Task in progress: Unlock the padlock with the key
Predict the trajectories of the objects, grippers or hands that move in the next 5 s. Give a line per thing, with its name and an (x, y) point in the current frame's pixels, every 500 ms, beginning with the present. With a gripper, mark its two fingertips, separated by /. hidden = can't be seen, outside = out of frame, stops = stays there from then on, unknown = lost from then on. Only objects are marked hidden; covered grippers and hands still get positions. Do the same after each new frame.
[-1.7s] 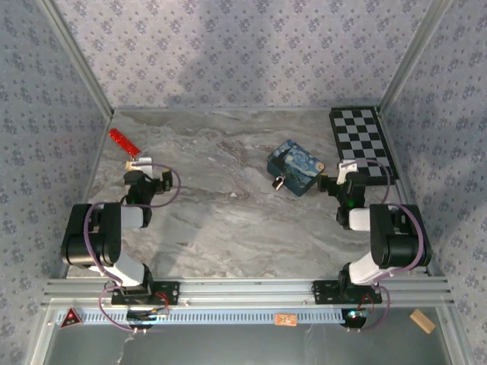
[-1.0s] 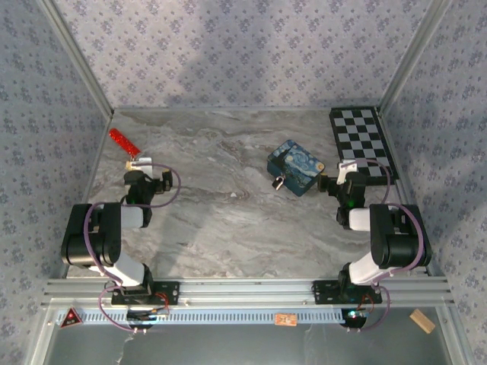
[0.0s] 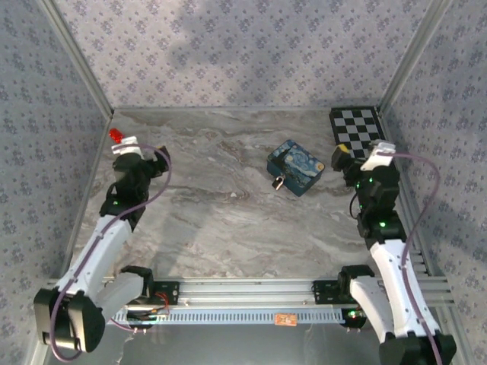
small metal key: (183, 244) (183, 244) (183, 244) hidden hidden hidden hidden hidden hidden (220, 172) (233, 161)
robot's left gripper: (130, 158)/(159, 149) (133, 202)/(156, 184) (167, 235)/(186, 223) (175, 243)/(186, 237) (179, 246)/(187, 241) (180, 245)/(185, 243) (182, 243)/(183, 243) (192, 225)/(192, 225) (197, 214)/(197, 214) (217, 173)/(217, 173) (233, 154)/(233, 154)
robot's right gripper: (343, 147)/(373, 153) (337, 170)/(362, 181) (291, 188)/(318, 187) (281, 189)/(309, 185) (280, 188)/(308, 185) (280, 189)/(308, 185) (278, 189)/(306, 185) (274, 191)/(302, 186) (252, 199)/(278, 196) (245, 175)/(261, 181) (250, 162)/(259, 166)

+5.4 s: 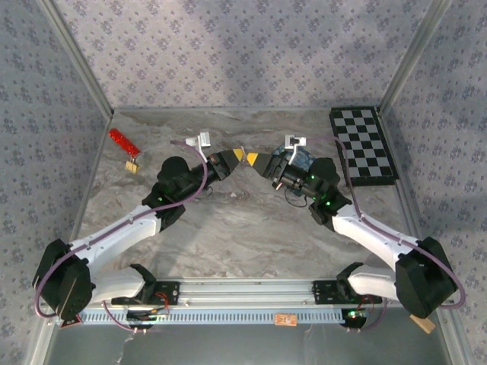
small metal key: (243, 153) (243, 152) (244, 212) (246, 215) (246, 215) (247, 212) (251, 194) (256, 177) (259, 169) stops
robot's left gripper: (242, 152)/(242, 152) (243, 149)/(243, 149) (211, 169)/(215, 167) (232, 203)/(246, 204) (240, 211)/(250, 214) (245, 212)/(247, 213) (244, 202)/(244, 202) (251, 172)/(251, 172) (260, 169)/(260, 169) (261, 168)/(261, 168) (262, 165)/(262, 165)
robot's right gripper: (249, 156)/(255, 157) (243, 155)/(247, 156) (261, 169)/(272, 170) (282, 188)/(299, 191) (287, 191)/(305, 195) (285, 190)/(303, 194) (280, 190)/(297, 194) (269, 183)/(279, 187) (265, 170)/(268, 173) (263, 169)/(265, 170) (264, 169)/(264, 170)

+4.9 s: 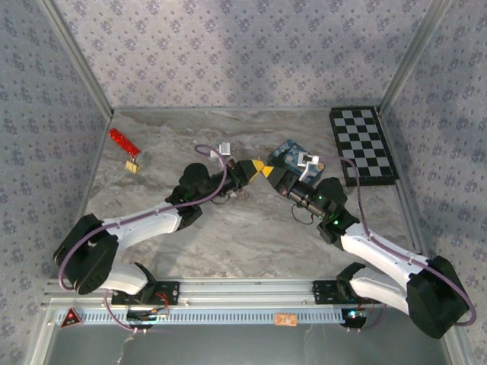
small metal key: (260, 164) (263, 171) (259, 176) (257, 177) (256, 178) (255, 179) (254, 181) (253, 181) hidden (253, 177) (258, 171)
robot's left gripper: (262, 165)/(262, 165) (260, 173)/(264, 168) (251, 174)/(258, 168) (250, 173)/(256, 168) (252, 176)/(256, 173) (254, 176)/(256, 175) (254, 177)/(257, 174) (255, 176)/(255, 175) (255, 175)/(255, 175) (253, 170)/(253, 170) (261, 160)/(261, 160)
robot's right gripper: (264, 169)/(264, 170) (265, 173)/(265, 173) (261, 179)/(261, 179) (255, 186)/(255, 186) (257, 185)/(257, 185) (255, 186)/(256, 186) (252, 190)/(252, 190) (253, 188)/(254, 188) (250, 190)/(257, 186) (279, 175)/(289, 179) (268, 169)/(271, 175)

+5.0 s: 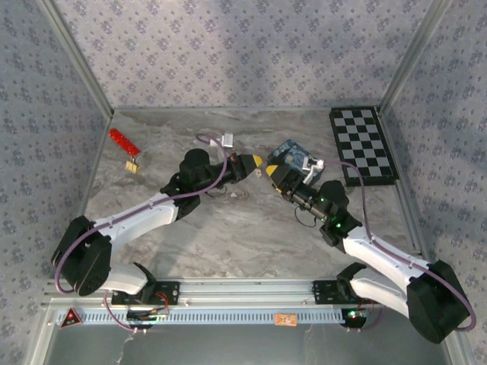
small metal key: (258, 171) (263, 172) (262, 167) (262, 167) (265, 169) (278, 172) (290, 175) (306, 182) (307, 184) stops
robot's left gripper: (261, 160)/(261, 160) (267, 161)/(267, 161) (266, 158)/(266, 158) (266, 159)/(266, 159) (266, 160)/(266, 160) (259, 163)/(266, 160) (231, 147)/(251, 144) (259, 153)/(283, 160) (271, 144)/(293, 155) (274, 147)/(295, 158) (264, 147)/(287, 154)
robot's right gripper: (268, 169)/(271, 175) (266, 167)/(267, 170) (258, 171)/(258, 173) (260, 170)/(261, 171) (260, 172)/(261, 172) (264, 170)/(264, 170) (288, 178)/(289, 178) (313, 186)/(313, 187) (311, 191)/(311, 191) (309, 191)/(309, 191) (307, 191)/(307, 192)

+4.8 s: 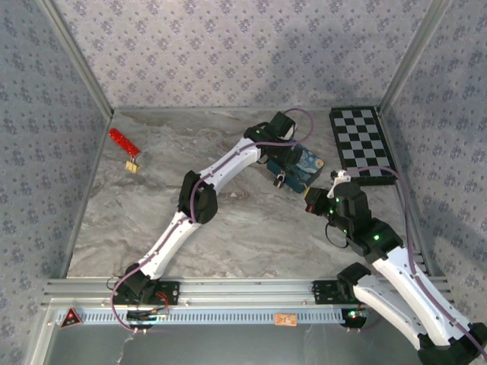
small metal key: (304, 185) (302, 185) (298, 185) (294, 186) (294, 186) stops
blue Starry Night tin box: (295, 166) (275, 161) (255, 164) (239, 166) (239, 167) (237, 168) (233, 170) (228, 171) stops
small black padlock: (279, 180) (262, 178) (245, 182) (232, 185) (232, 185) (231, 186) (229, 189) (228, 191) hidden hidden hidden
robot's left gripper: (271, 147)/(293, 156) (245, 150)/(269, 152) (213, 162)/(237, 156) (210, 171)/(232, 161) (211, 168)/(233, 161) (214, 150)/(237, 150) (207, 158)/(230, 154) (189, 167)/(213, 159) (196, 191)/(221, 190) (214, 199)/(232, 198) (226, 193)/(238, 193)
robot's right gripper: (308, 191)/(308, 191) (305, 191)/(306, 191) (302, 190)/(302, 190) (299, 190)/(299, 190) (298, 190)/(298, 190) (298, 191)/(298, 191) stops

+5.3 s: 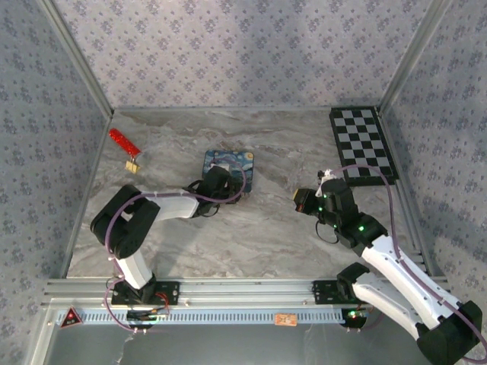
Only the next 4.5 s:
small metal key: (293, 189) (293, 189) (293, 190) (292, 190) (292, 190) (292, 190) (292, 190) (287, 192) (271, 197) (259, 197)
small black padlock: hidden hidden hidden (228, 191) (228, 191) (228, 191) (228, 191) (230, 190) (233, 187) (236, 180)
robot's left gripper: (228, 191)/(237, 191) (229, 194)/(234, 194) (227, 198)/(233, 199) (220, 199)/(227, 200) (216, 197)/(224, 196) (223, 196)/(232, 195) (227, 195)/(231, 194) (230, 193)/(231, 193) (231, 192)/(232, 191) (235, 186)/(236, 185)
robot's right gripper: (296, 194)/(296, 194) (296, 194)/(296, 194) (296, 194)/(296, 194) (295, 195)/(295, 195) (295, 194)/(296, 195) (295, 195)/(295, 195) (295, 195)/(295, 195) (291, 198)/(291, 198) (275, 203)/(276, 203) (262, 202)/(263, 202)

